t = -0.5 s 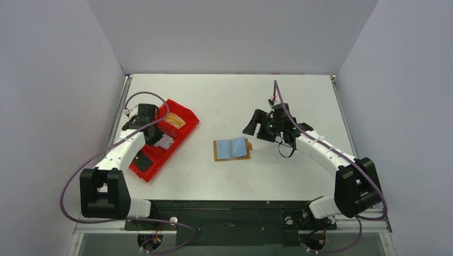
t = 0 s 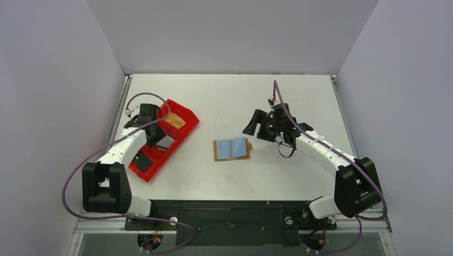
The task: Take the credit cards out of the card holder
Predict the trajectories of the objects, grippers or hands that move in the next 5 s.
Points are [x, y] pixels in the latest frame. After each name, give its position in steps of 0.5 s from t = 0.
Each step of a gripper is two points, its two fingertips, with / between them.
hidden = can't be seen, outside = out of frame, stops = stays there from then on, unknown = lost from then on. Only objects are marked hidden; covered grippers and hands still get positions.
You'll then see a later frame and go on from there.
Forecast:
robot's left gripper: [155, 143]/[160, 138] [155, 140]/[164, 133] [179, 132]/[189, 127] [205, 142]/[216, 139] [210, 145]/[220, 142] [211, 149]/[221, 146] [215, 148]/[225, 145] [218, 145]/[225, 142] [225, 142]/[230, 140] [232, 143]/[238, 141] [233, 143]/[237, 141]
robot's right gripper: [243, 132]/[256, 136] [243, 132]/[256, 136] [241, 137]/[255, 140] [240, 147]/[254, 148] [242, 150]/[250, 151] [246, 151]/[248, 151] [247, 151]/[248, 151] [247, 151]/[248, 151] [243, 150]/[244, 150] [241, 150]/[242, 150] [243, 148]/[245, 148]

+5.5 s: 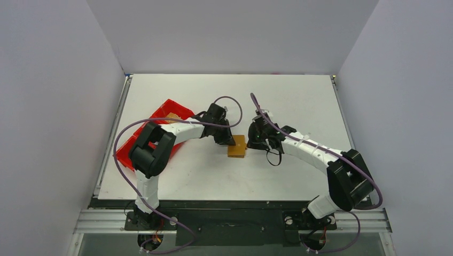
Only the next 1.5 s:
robot's left gripper: [234, 144]/[235, 144] [234, 144]/[235, 144] [226, 132]/[234, 130] [199, 118]/[209, 115]
robot's right gripper: [248, 145]/[252, 146] [248, 145]/[256, 146] [245, 142]/[258, 144] [245, 128]/[260, 132]

